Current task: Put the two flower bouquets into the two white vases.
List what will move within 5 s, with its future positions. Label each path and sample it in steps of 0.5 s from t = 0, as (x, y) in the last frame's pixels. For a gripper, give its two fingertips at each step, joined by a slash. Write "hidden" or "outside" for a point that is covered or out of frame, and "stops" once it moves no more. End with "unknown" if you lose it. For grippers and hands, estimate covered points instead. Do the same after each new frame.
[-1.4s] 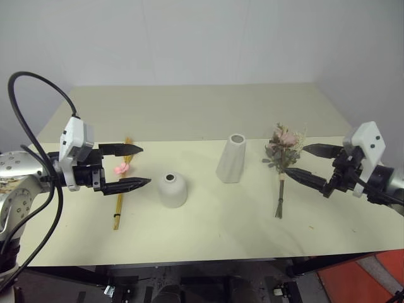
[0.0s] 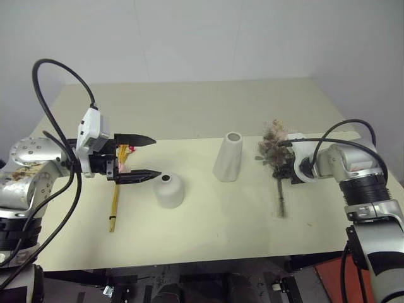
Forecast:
pink rose bouquet: (276, 159) (278, 121) (286, 34) (261, 38) (252, 45) (243, 62) (233, 78) (228, 88) (230, 88) stops
yellow wheat and flower bouquet: (118, 179) (118, 180) (116, 181) (116, 181) (114, 182) (116, 180) (117, 179) (118, 178) (121, 177) (123, 175) (121, 148)
left gripper: (157, 141)/(162, 173) (163, 138)/(167, 169) (172, 133)/(175, 163) (172, 133)/(175, 163) (169, 134)/(174, 162) (153, 134)/(164, 156) (137, 133)/(154, 151) (119, 138)/(141, 149) (117, 166)/(136, 175) (118, 189)/(131, 194) (127, 166)/(131, 167)
right gripper: (274, 172)/(273, 176) (276, 140)/(274, 144) (268, 62)/(265, 65) (247, 70)/(245, 73) (243, 80)/(239, 84) (252, 99)/(241, 107) (261, 118)/(242, 131) (268, 131)/(248, 149) (271, 138)/(260, 162) (274, 143)/(269, 172) (274, 141)/(268, 169)

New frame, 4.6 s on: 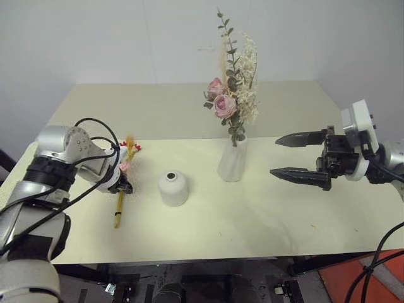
yellow wheat and flower bouquet: (124, 175) (120, 141) (126, 51) (158, 58) (167, 68) (169, 73) (172, 80) (174, 90) (178, 101) (187, 115) (197, 129)
left gripper: (120, 190)/(129, 193) (128, 160)/(132, 161) (141, 86)/(141, 89) (168, 116)/(169, 118) (172, 131)/(173, 134) (173, 135)/(174, 138) (173, 141)/(174, 144) (173, 150)/(175, 152) (171, 156)/(173, 161) (153, 153)/(159, 168) (135, 150)/(145, 176)
right gripper: (275, 143)/(270, 171) (274, 140)/(268, 168) (270, 141)/(262, 169) (271, 142)/(262, 169) (271, 141)/(262, 169) (271, 141)/(262, 169) (271, 143)/(262, 170) (271, 144)/(262, 171) (273, 145)/(263, 172) (282, 150)/(271, 176) (291, 154)/(280, 180)

